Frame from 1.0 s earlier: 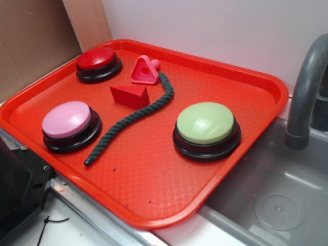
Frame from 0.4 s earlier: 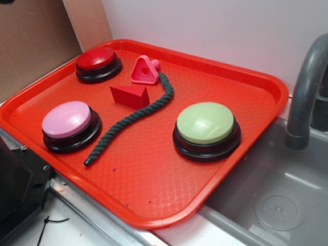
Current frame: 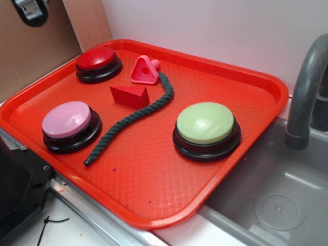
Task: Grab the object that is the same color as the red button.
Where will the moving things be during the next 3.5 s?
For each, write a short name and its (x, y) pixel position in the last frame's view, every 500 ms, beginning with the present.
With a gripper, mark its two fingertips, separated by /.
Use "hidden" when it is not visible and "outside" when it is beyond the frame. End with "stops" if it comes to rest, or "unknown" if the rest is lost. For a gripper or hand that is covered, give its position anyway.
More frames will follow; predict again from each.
red triangular block: (131, 96) (131, 96) (131, 96) (131, 96) (131, 96) (129, 93) (109, 69) (93, 49)
robot's right gripper: (44, 6)/(48, 18) (104, 25)/(93, 45) (134, 45)/(121, 69) (151, 75)/(138, 99) (154, 92)/(141, 115) (150, 97)/(141, 113) (138, 88)/(132, 103) (112, 40)/(118, 48)

